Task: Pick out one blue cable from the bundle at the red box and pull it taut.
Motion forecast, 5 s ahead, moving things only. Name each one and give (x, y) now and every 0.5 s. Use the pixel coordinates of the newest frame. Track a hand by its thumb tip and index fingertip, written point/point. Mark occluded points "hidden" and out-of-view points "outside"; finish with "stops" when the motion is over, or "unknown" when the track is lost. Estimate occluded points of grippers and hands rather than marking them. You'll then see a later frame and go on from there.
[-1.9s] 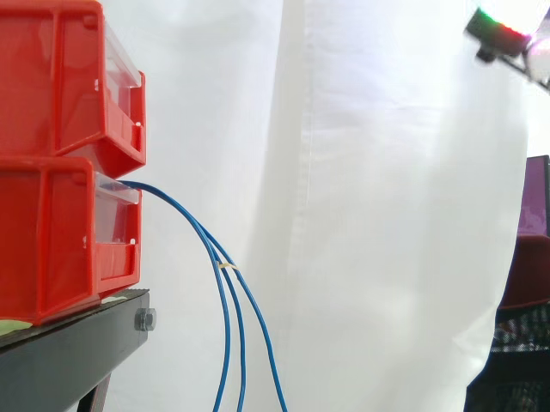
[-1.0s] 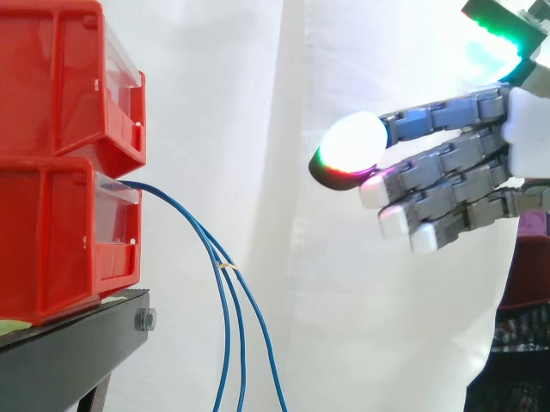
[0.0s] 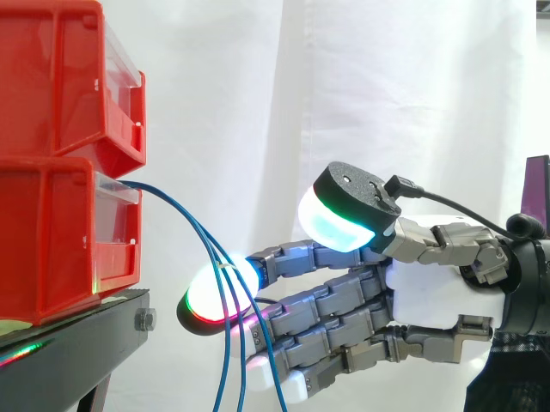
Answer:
blue cable with tape marker: (230, 266) (230, 266) (230, 266) (242, 259) (262, 248) (273, 242) (277, 241) (280, 239) (292, 223) (319, 192) (332, 174)
blue cable: (216, 264) (216, 264) (216, 264) (227, 256) (247, 242) (258, 234) (263, 232) (267, 229) (277, 210) (303, 178) (317, 163)
blue cable: (222, 264) (222, 264) (222, 264) (234, 256) (253, 242) (264, 234) (269, 233) (271, 231) (281, 212) (306, 181) (319, 164)
five-fingered robot hand: (327, 228)/(215, 296) (322, 235)/(203, 304) (317, 241)/(191, 313) (312, 235)/(199, 299) (307, 220)/(220, 271) (302, 209)/(233, 258) (298, 206)/(241, 256) (298, 217)/(246, 255) (299, 200)/(250, 229) (313, 159)/(265, 190) (322, 141)/(276, 174)

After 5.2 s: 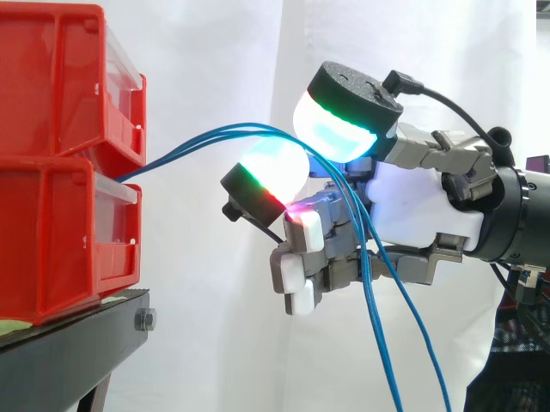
blue cable with tape marker: (333, 169) (316, 181) (316, 182) (326, 178) (330, 176) (327, 177) (327, 183) (326, 188) (322, 186) (324, 186) (334, 192)
blue cable: (319, 159) (304, 169) (301, 169) (253, 220) (225, 251) (227, 252) (228, 252) (228, 252) (226, 253) (223, 254) (220, 255)
blue cable: (321, 160) (306, 170) (302, 168) (318, 170) (324, 171) (317, 170) (317, 176) (320, 184) (313, 185) (291, 199) (235, 255)
five-fingered robot hand: (323, 136)/(276, 170) (331, 163)/(278, 189) (339, 178)/(281, 191) (350, 165)/(281, 185) (354, 160)/(283, 184) (348, 167)/(287, 190) (336, 157)/(290, 197) (326, 156)/(292, 203) (342, 184)/(294, 206) (366, 206)/(296, 207) (366, 179)/(293, 205)

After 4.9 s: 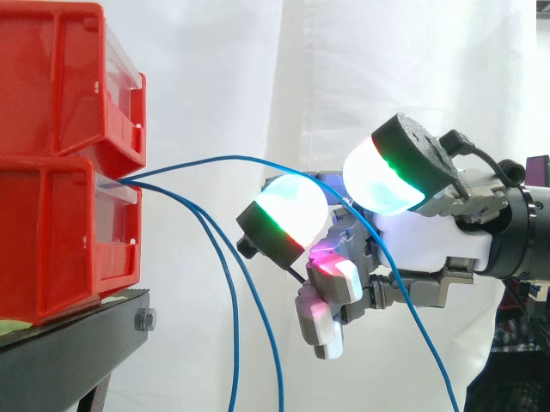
blue cable with tape marker: (335, 193) (328, 185) (322, 192) (315, 199) (309, 206) (303, 212) (297, 218) (297, 220) (302, 226) (297, 227) (296, 226)
five-fingered robot hand: (373, 187)/(294, 207) (340, 144)/(290, 200) (335, 156)/(292, 213) (330, 169)/(295, 226) (327, 181)/(295, 236) (327, 194)/(291, 244) (327, 207)/(288, 251) (307, 203)/(286, 250) (309, 207)/(284, 251) (313, 211)/(279, 252) (317, 203)/(279, 252)

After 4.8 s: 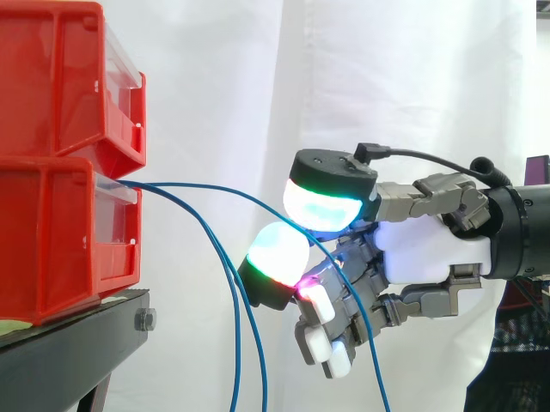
blue cable with tape marker: (296, 226) (296, 227) (291, 220) (297, 222) (302, 225) (308, 227) (341, 234) (329, 202) (349, 183) (384, 165) (383, 165)
blue cable: (221, 257) (221, 257) (221, 257) (221, 257) (221, 257) (221, 257) (183, 259) (144, 266) (160, 264) (181, 262) (185, 262)
blue cable: (229, 259) (229, 259) (229, 259) (229, 259) (229, 259) (229, 259) (216, 245) (241, 236) (237, 239) (228, 245) (228, 245)
five-fingered robot hand: (315, 209)/(279, 252) (320, 195)/(278, 252) (321, 215)/(277, 248) (323, 215)/(282, 249) (325, 215)/(286, 250) (327, 215)/(291, 251) (429, 244)/(394, 287) (482, 215)/(447, 257) (459, 188)/(425, 229) (442, 165)/(404, 204) (442, 166)/(404, 205)

